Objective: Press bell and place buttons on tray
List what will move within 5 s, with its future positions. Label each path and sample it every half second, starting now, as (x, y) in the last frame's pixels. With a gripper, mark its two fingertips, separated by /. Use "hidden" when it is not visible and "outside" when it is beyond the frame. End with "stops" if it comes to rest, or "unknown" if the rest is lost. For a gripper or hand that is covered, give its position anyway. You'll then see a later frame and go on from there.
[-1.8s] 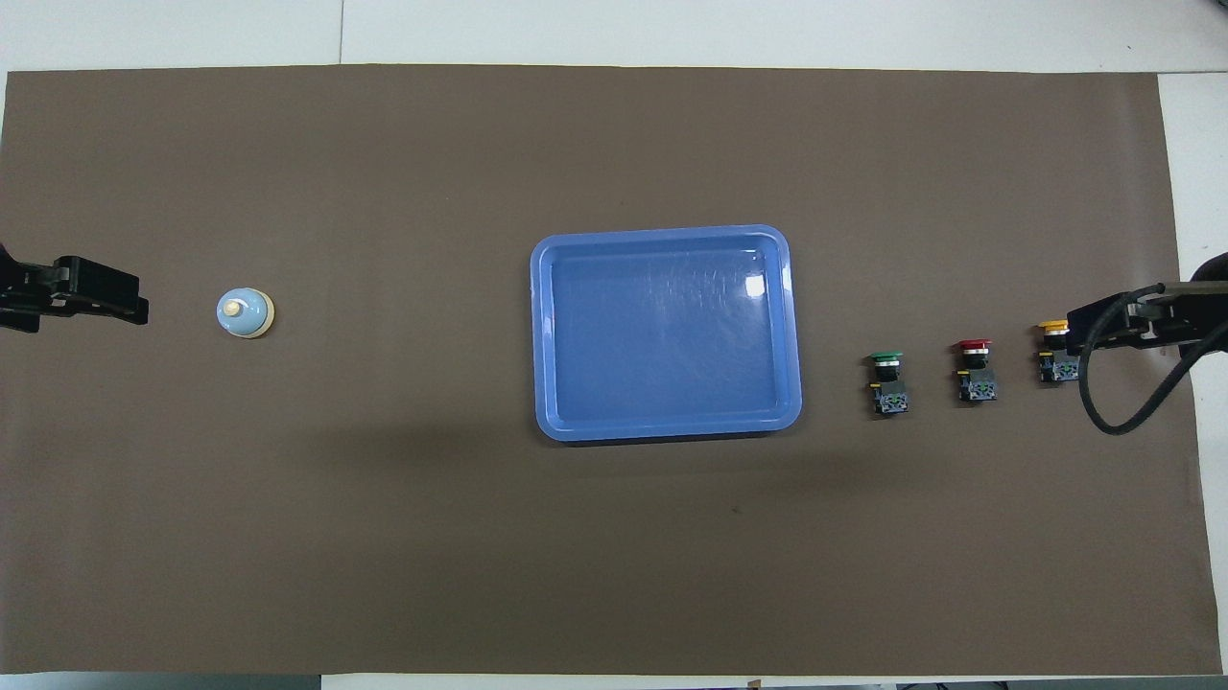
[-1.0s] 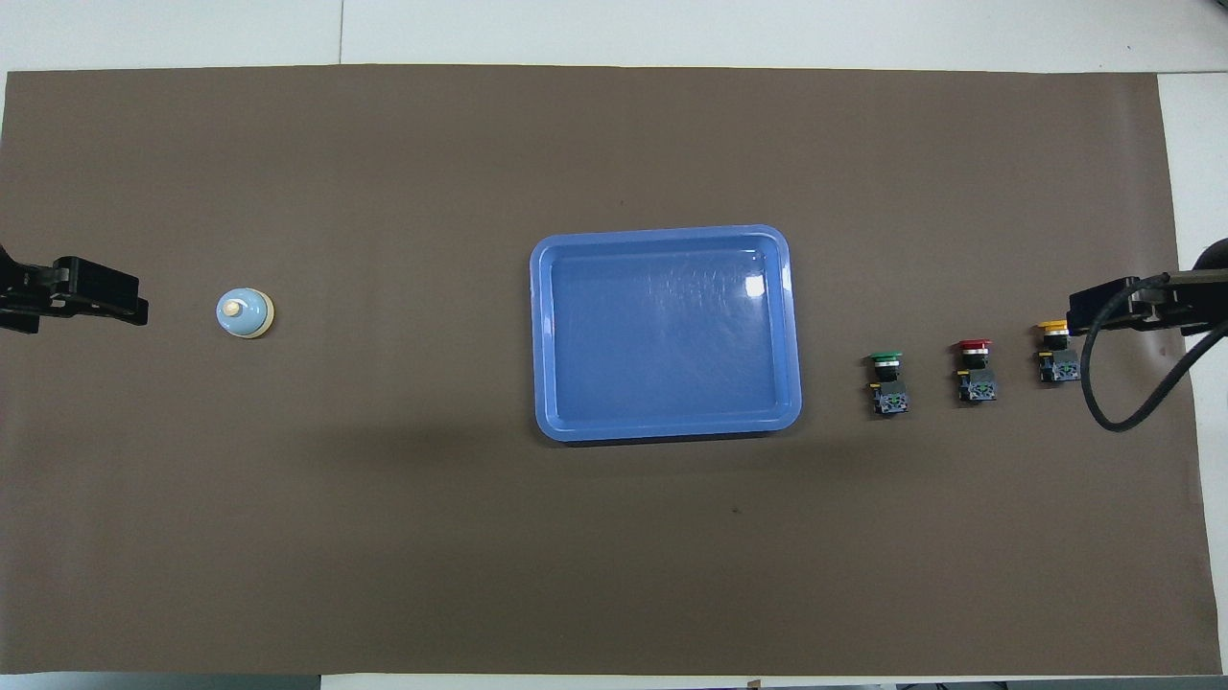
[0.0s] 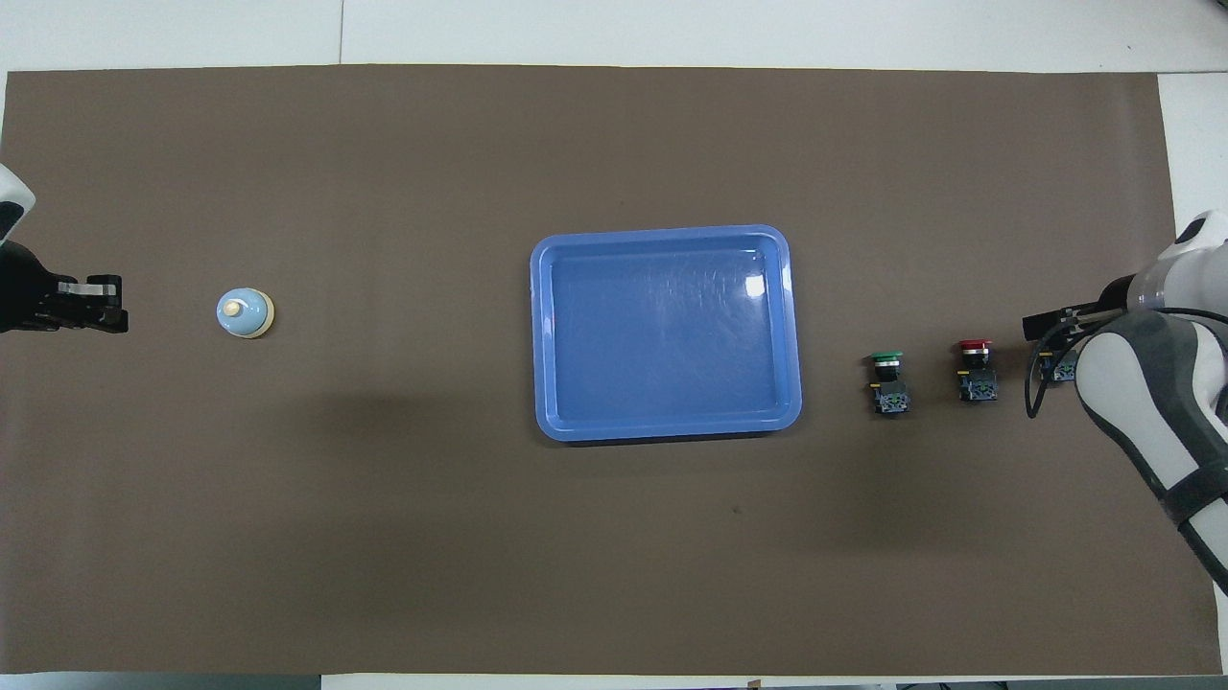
yellow push button: (1057, 351) (1057, 351) (1057, 351) (1057, 351) (1057, 351) (1057, 351) (1057, 351) (1050, 345) (921, 309) (833, 313) (750, 316)
robot's left gripper: (115, 321)/(114, 321) (169, 311)/(168, 311) (214, 320)/(214, 320) (225, 311)/(224, 311) (231, 312)/(231, 312) (200, 307)/(198, 308) (154, 324)/(80, 330) (140, 347)/(37, 355) stops
robot's right gripper: (1107, 315)/(1034, 326) (1112, 332)/(1039, 340) (1106, 348)/(1036, 355) (1112, 352)/(1041, 358) (1110, 354)/(1040, 360) (1104, 353)/(1036, 358) (1082, 349)/(1030, 352) (1064, 347)/(1033, 350) (930, 309)/(895, 309) (768, 305)/(737, 303) (771, 323)/(729, 321)

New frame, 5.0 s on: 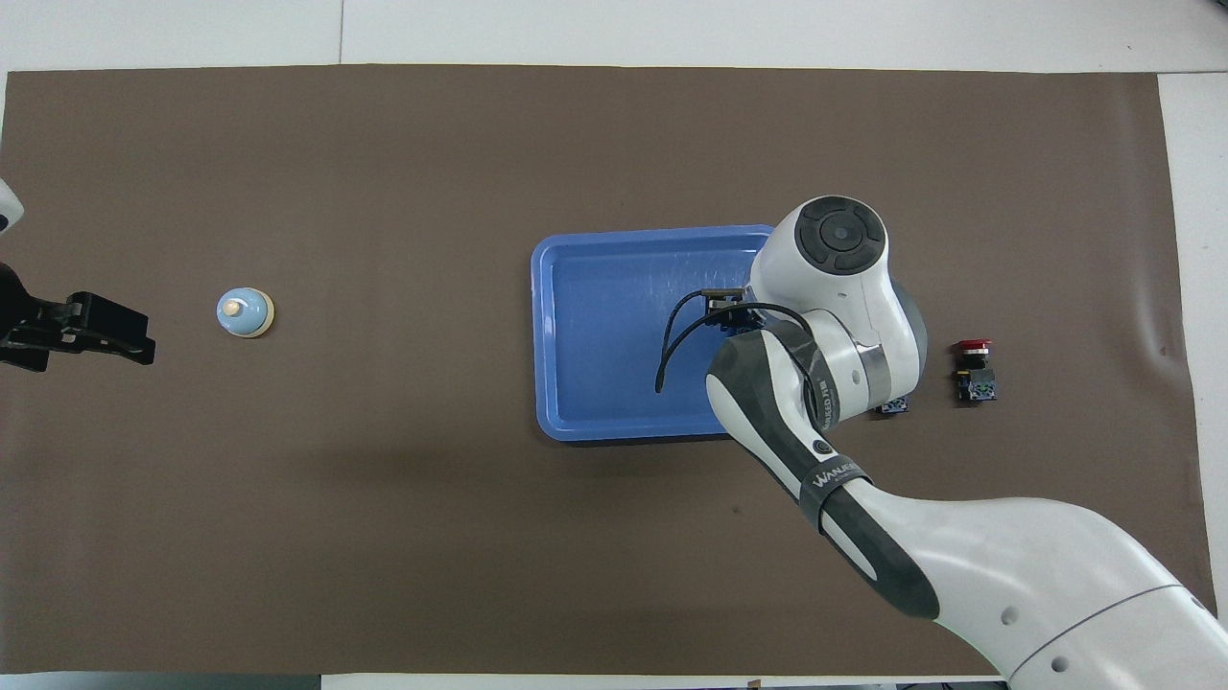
red push button: (977, 372) hidden (977, 372) (977, 372) (977, 372) (974, 363) (944, 337) (795, 310) hidden hidden (691, 316)
robot's right gripper: (775, 324)/(728, 322) (888, 302)/(812, 303) (1010, 333)/(938, 333) (1015, 358)/(945, 354) (1006, 378)/(940, 374) (987, 380)/(958, 378) (969, 345)/(937, 346) (822, 325)/(789, 325) (720, 316)/(690, 316) (715, 326)/(674, 326) (784, 316)/(709, 313)

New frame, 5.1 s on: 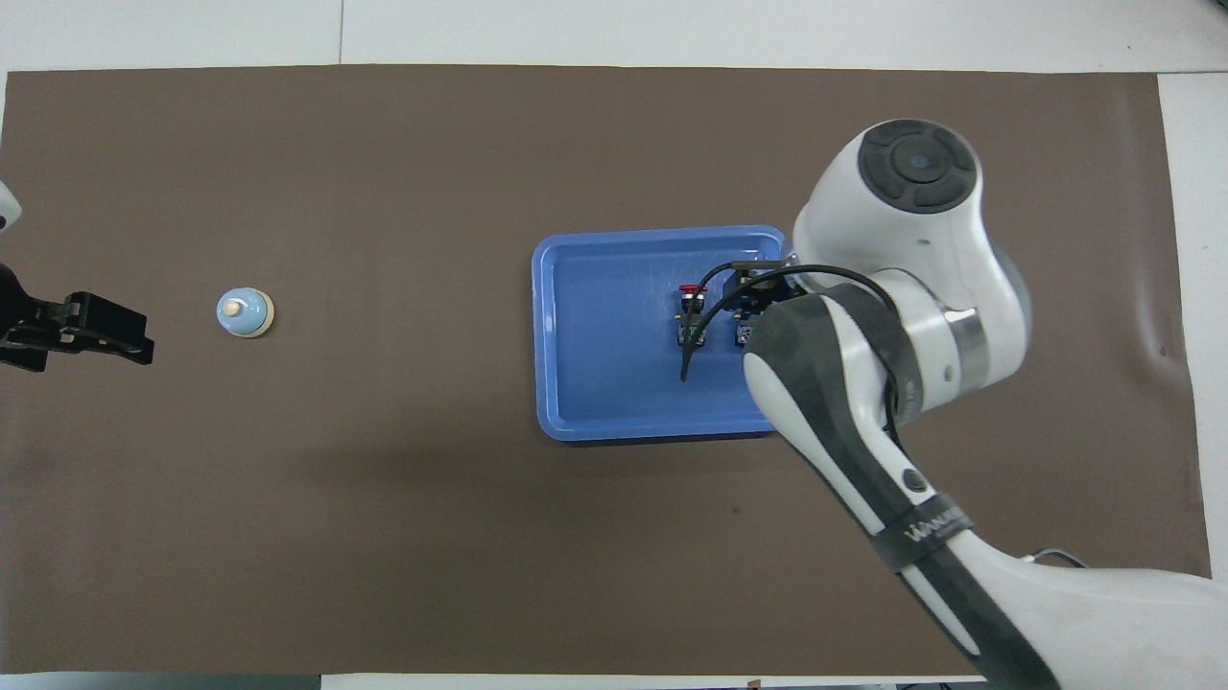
green push button: hidden hidden (888, 383) (888, 383) (890, 379) (851, 342) (739, 316) hidden hidden (639, 326) (639, 326)
robot's right gripper: (829, 313)/(751, 309) (954, 338)/(882, 336) (940, 364)/(870, 364) (930, 383)/(863, 383) (907, 383)/(875, 384) (892, 344)/(859, 345) (727, 322)/(694, 324) (653, 316)/(623, 318) (681, 323)/(613, 325) (852, 301)/(754, 298) (1104, 305)/(994, 310)

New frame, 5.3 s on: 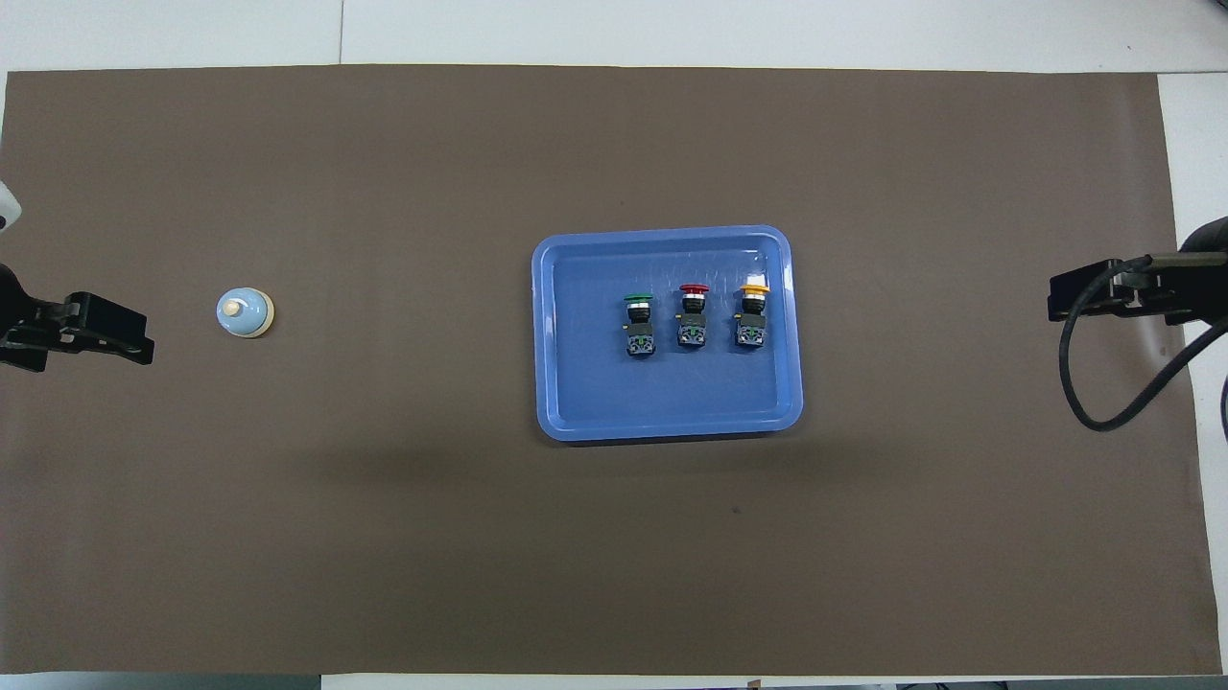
robot's left gripper: (142, 353)/(39, 361) (142, 353)/(39, 361) (142, 353)/(39, 361) (142, 353)/(39, 361) (142, 353)/(39, 361) (142, 353)/(39, 361) (142, 353)/(39, 361) (142, 353)/(39, 361) (144, 345)/(69, 351) (176, 336)/(175, 336) (210, 312)/(210, 312)
robot's right gripper: (1168, 309)/(1056, 307) (1188, 319)/(1077, 313) (1185, 335)/(1074, 321) (1192, 333)/(1082, 328) stops

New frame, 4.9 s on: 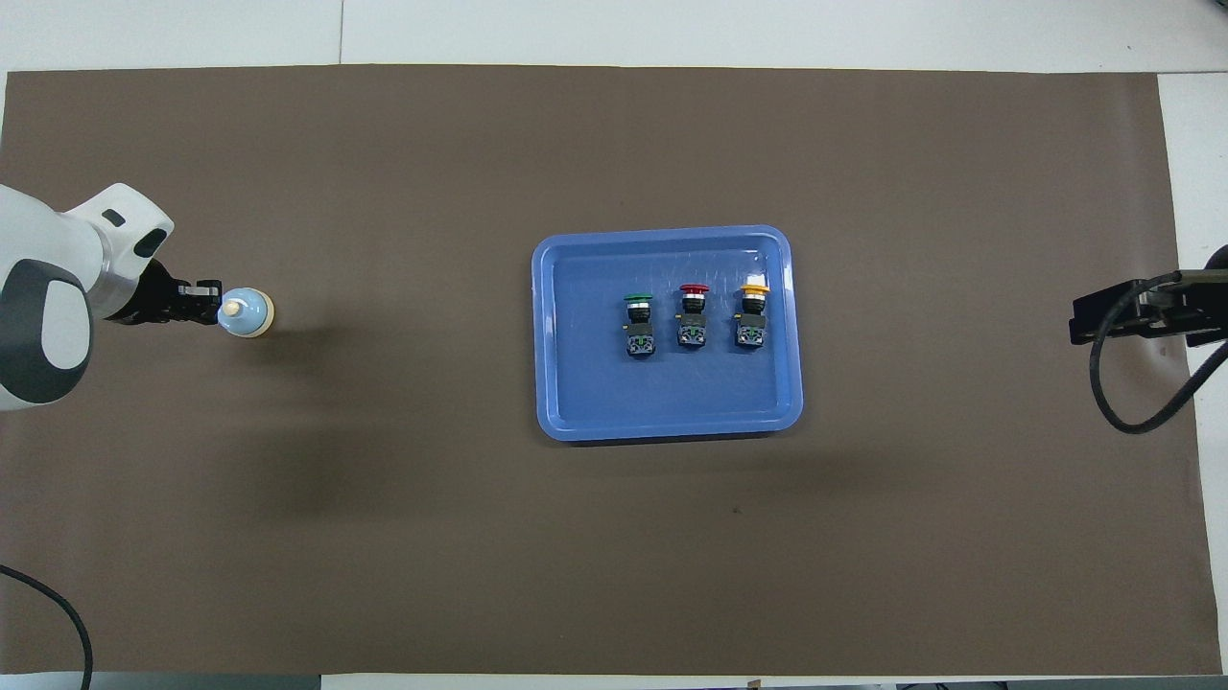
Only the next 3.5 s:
robot's left gripper: (207, 314)/(207, 314) (224, 309)/(223, 309) (208, 307)/(183, 310) (177, 347)/(85, 354) (165, 351)/(70, 358) (161, 338)/(65, 345) (154, 333)/(55, 338) (150, 334)/(50, 340)

